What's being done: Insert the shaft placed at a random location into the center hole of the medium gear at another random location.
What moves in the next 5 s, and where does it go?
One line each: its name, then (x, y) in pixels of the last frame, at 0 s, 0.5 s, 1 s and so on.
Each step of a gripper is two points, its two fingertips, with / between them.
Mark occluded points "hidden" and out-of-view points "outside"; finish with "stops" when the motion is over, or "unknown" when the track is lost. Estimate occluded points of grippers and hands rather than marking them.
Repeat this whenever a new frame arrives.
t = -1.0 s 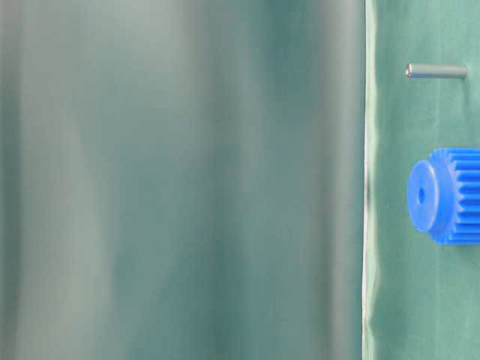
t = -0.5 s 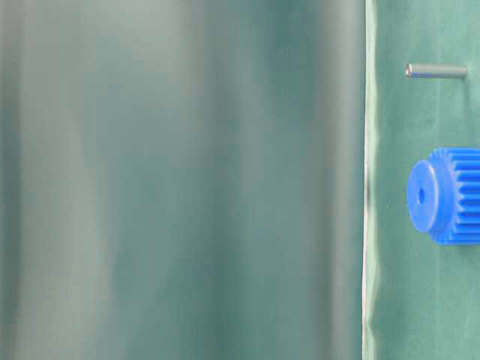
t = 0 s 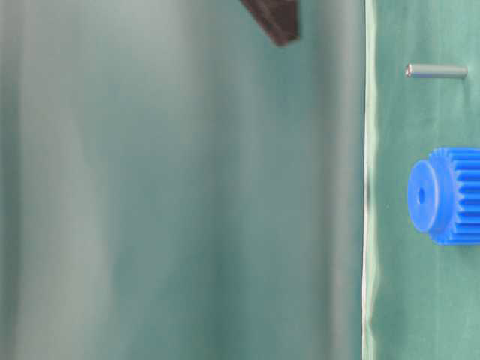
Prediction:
silver metal shaft: (437, 71) (437, 71) (437, 71) (429, 72) (385, 77) (368, 104) (370, 147) (372, 189) (393, 197) (396, 196) (359, 198)
black robot gripper: (289, 41)/(281, 40) (409, 78)/(385, 74) (432, 79)/(411, 75) (416, 79)/(409, 78) (372, 85)/(366, 83) (354, 112)/(348, 110) (355, 154)/(349, 152) (356, 197)/(350, 194) (378, 206)/(372, 203) (381, 205)/(375, 202) (344, 205)/(339, 202)

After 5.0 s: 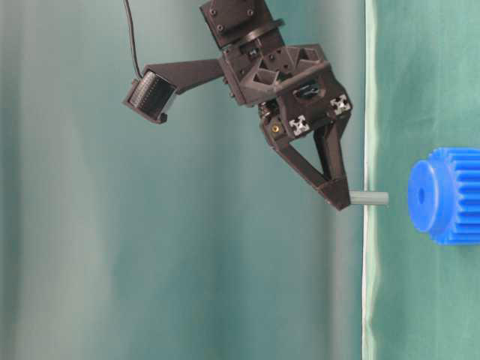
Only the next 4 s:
silver metal shaft: (359, 198) (391, 199) (384, 197) (371, 197) (403, 196) (405, 196) hidden hidden (438, 199)
black robot gripper: (343, 205)/(338, 202) (377, 208)/(371, 205) (369, 205)/(363, 202) (357, 205)/(352, 202) (390, 205)/(384, 202) (394, 206)/(387, 202) (407, 208)/(393, 200) (419, 210)/(400, 198) (379, 207)/(363, 196)

